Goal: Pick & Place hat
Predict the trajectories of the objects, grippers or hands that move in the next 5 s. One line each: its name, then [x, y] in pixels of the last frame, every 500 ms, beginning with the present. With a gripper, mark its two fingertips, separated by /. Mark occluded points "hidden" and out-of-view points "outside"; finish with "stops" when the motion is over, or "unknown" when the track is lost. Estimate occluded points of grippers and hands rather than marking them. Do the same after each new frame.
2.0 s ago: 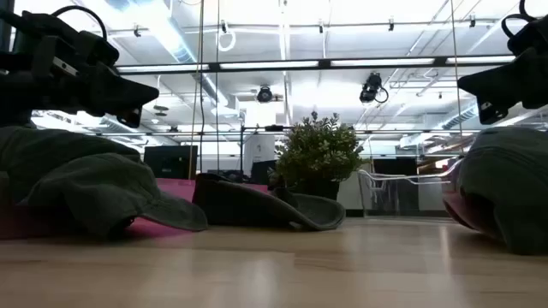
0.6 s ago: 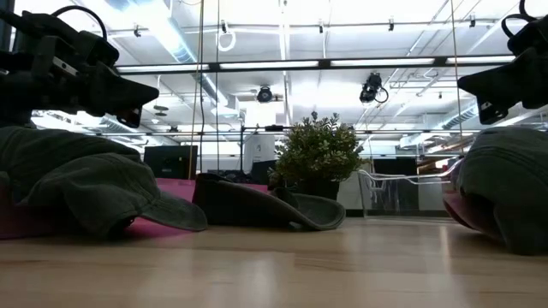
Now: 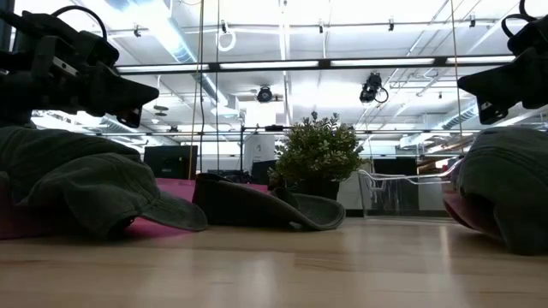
left gripper: [158, 91]/[158, 95] [158, 91]/[158, 95] [158, 72]/[159, 76] [158, 53]/[159, 57] [158, 34]/[159, 38] [156, 27]/[156, 32] [170, 20]/[170, 24] outside outside outside outside
right gripper: [458, 80]/[458, 86] [458, 80]/[458, 86] [456, 70]/[456, 75] [454, 60]/[454, 65] [452, 50]/[452, 55] [456, 32]/[456, 37] [459, 2]/[459, 7] outside outside outside outside

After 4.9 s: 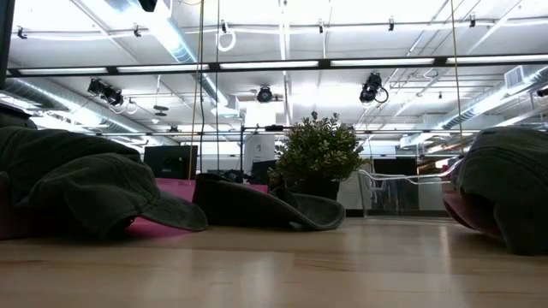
dark green baseball cap: [512, 188] [512, 188] [512, 188] [512, 188] [510, 161] [507, 128] [495, 90] [446, 34] [419, 34] [423, 48] [420, 53]
left gripper: outside outside [176, 0]/[184, 0] [179, 0]/[189, 5] [182, 0]/[192, 8] [185, 0]/[194, 11] stops
right gripper: outside [441, 25]/[462, 48] [443, 34]/[470, 53] [466, 91]/[503, 104] [482, 98]/[512, 106] [495, 89]/[512, 94] [505, 82]/[513, 84] outside [423, 0]/[428, 1] [429, 3]/[432, 6] [429, 12]/[432, 15]

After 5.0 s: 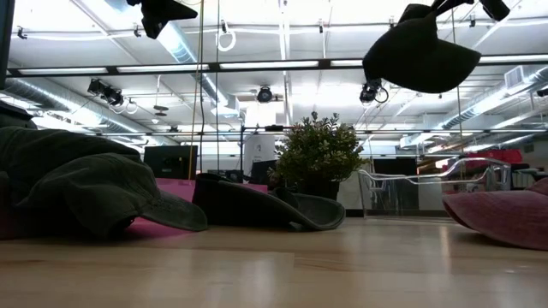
dark green baseball cap: [420, 53] [421, 89] [419, 133] [421, 167] [415, 182] [408, 186] [403, 186] [403, 188] stops
right gripper: [429, 12]/[432, 15] [423, 50]/[427, 52] [422, 94]/[426, 96] [423, 128]/[428, 130] [415, 144]/[419, 147] [407, 151]/[410, 154] [400, 154]/[403, 157] [388, 149]/[404, 157] [387, 129]/[407, 143] [383, 94]/[398, 111] [378, 42]/[385, 64]

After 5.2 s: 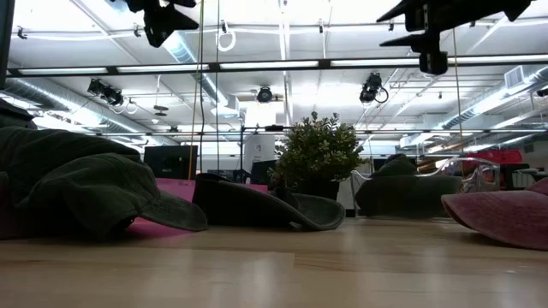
dark green baseball cap: [90, 183] [90, 183] [90, 183] [93, 183] [98, 183] [116, 124] [201, 27] [240, 4] [257, 2] [260, 3] [263, 3]
left gripper: [195, 4]/[199, 27] [107, 12]/[131, 53] [81, 57]/[112, 104] [85, 123]/[114, 145] [103, 157]/[115, 162] [131, 104]/[138, 106] outside outside outside outside outside
right gripper: [376, 21]/[379, 45] [371, 21]/[374, 47] [365, 27]/[367, 53] [364, 26]/[367, 53] [362, 29]/[366, 55] [362, 29]/[366, 56] [361, 20]/[364, 46] [349, 7]/[350, 25] [337, 0]/[336, 9] [328, 0]/[328, 7] [319, 0]/[319, 5]

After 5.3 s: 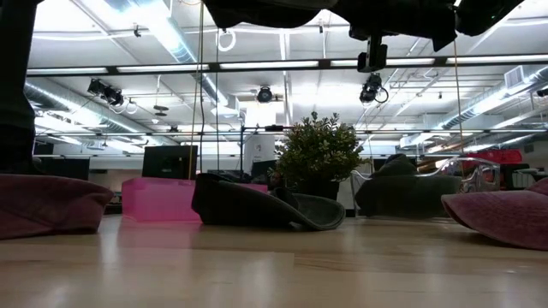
dark green baseball cap: [265, 3] [302, 16] [338, 28] [382, 59] [416, 103] [397, 140] [401, 156] [403, 166] [406, 166] [411, 169] [414, 170]
right gripper: [313, 0]/[314, 3] [349, 2]/[351, 5] [386, 4]/[388, 7] [429, 20]/[433, 23] [448, 60]/[451, 62] [426, 101]/[429, 104] [435, 129]/[439, 132] [443, 152]/[447, 158] [443, 145]/[454, 161] [446, 110]/[459, 125] [447, 80]/[462, 94]

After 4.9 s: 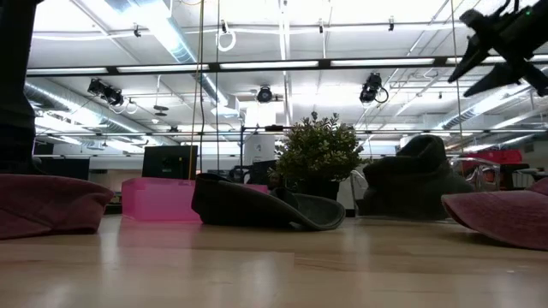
dark green baseball cap: [264, 204] [264, 204] [264, 204] [264, 204] [263, 205] [271, 188] [298, 116] [324, 27] [320, 16] [314, 24] [310, 28]
left gripper: outside [216, 70]/[226, 79] [204, 145]/[222, 141] [208, 182]/[226, 173] [212, 199]/[225, 190] [223, 167]/[230, 164] [241, 115]/[247, 113] outside outside outside outside
right gripper: [448, 82]/[463, 96] [443, 69]/[455, 85] [440, 64]/[452, 81] [439, 63]/[450, 80] [437, 62]/[448, 78] [434, 58]/[446, 75] [433, 33]/[441, 54] [409, 0]/[413, 2] [375, 0]/[378, 0] [368, 0]/[370, 0] [363, 0]/[366, 0]

